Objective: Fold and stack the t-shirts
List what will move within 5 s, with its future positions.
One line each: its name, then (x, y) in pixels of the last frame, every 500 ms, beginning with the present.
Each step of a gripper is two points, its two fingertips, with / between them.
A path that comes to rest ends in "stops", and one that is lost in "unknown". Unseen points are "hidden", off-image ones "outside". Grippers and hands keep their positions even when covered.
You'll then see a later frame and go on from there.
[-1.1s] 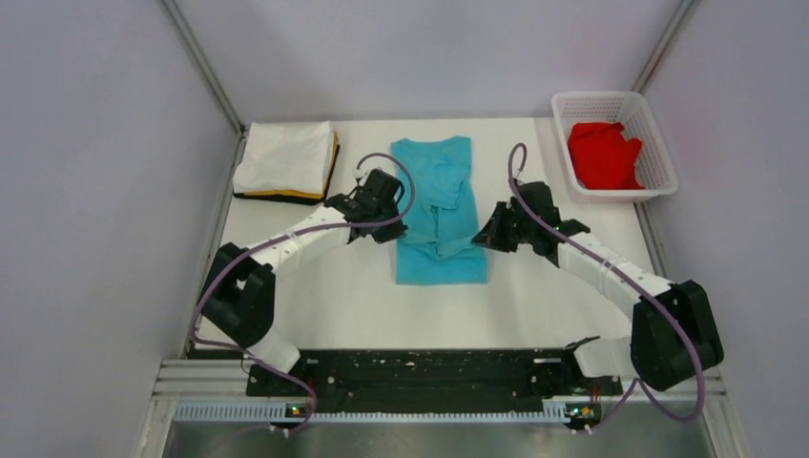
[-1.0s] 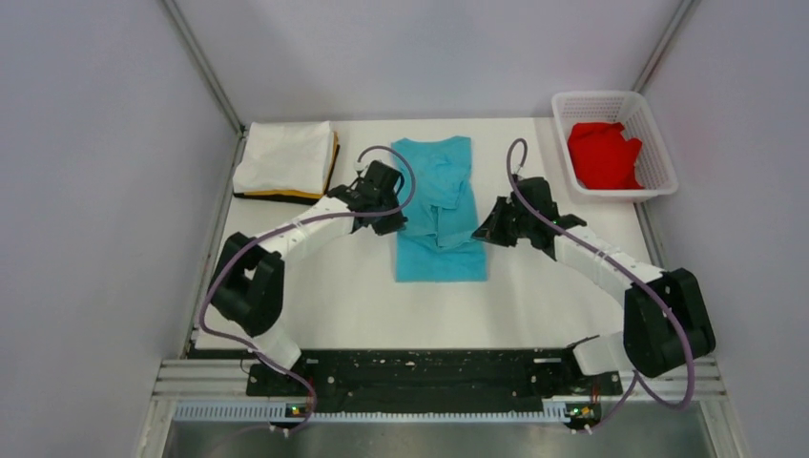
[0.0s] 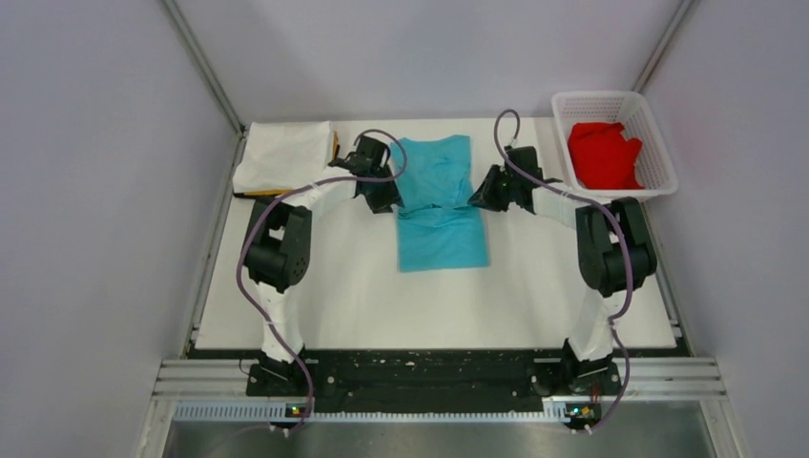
turquoise t-shirt: (439, 204) (439, 204) (439, 204) (439, 204) (439, 204) (441, 235) (442, 251) (442, 239) (440, 232) (441, 225) (442, 224)
robot's left gripper: (391, 210)/(402, 204) (373, 230)/(402, 216) (393, 265)/(407, 259) (401, 270)/(407, 267) (405, 269)/(405, 269) (396, 297)/(396, 297) (391, 309)/(391, 309) (386, 248)/(386, 248) (390, 206)/(390, 206) (397, 183)/(397, 183) (404, 182)/(405, 182)
robot's right gripper: (469, 201)/(474, 203) (469, 214)/(497, 226) (478, 251)/(505, 263) (478, 252)/(504, 264) (476, 261)/(484, 264) (483, 298)/(484, 298) (483, 312)/(484, 312) (484, 265)/(485, 265) (486, 225)/(487, 225) (487, 208)/(487, 208) (486, 202)/(487, 202)

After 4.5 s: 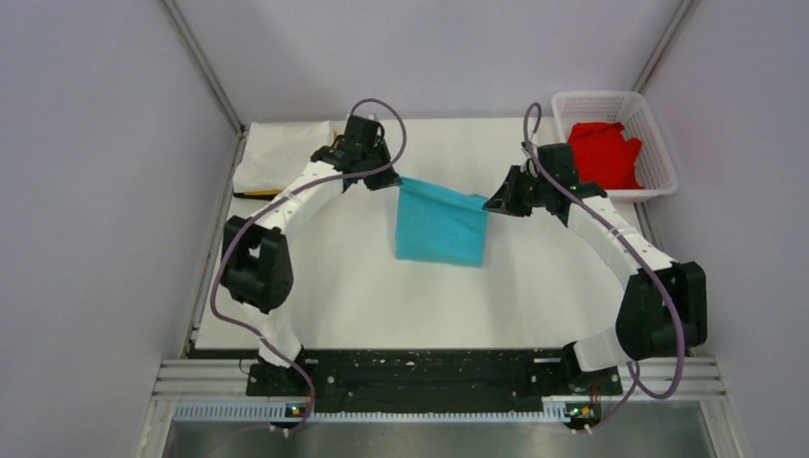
turquoise t-shirt: (441, 224) (443, 224) (444, 224) (444, 224) (441, 222) (398, 199) (346, 172) (319, 155) (306, 150) (295, 158) (285, 158)
robot's left gripper: (398, 182)/(398, 182) (403, 182)/(406, 181) (384, 206)/(413, 196) (392, 220)/(419, 215) (418, 216)/(418, 216) (367, 192)/(367, 192) (327, 150)/(327, 150) (309, 125)/(309, 125) (298, 112)/(298, 113) (275, 129)/(275, 129) (246, 140)/(246, 140)
robot's right gripper: (487, 207)/(487, 207) (486, 199)/(488, 200) (487, 190)/(517, 202) (505, 223)/(538, 234) (515, 236)/(549, 246) (520, 237)/(555, 246) (526, 236)/(562, 245) (527, 235)/(564, 243) (531, 233)/(568, 242) (534, 236)/(571, 245) (534, 239)/(572, 249)

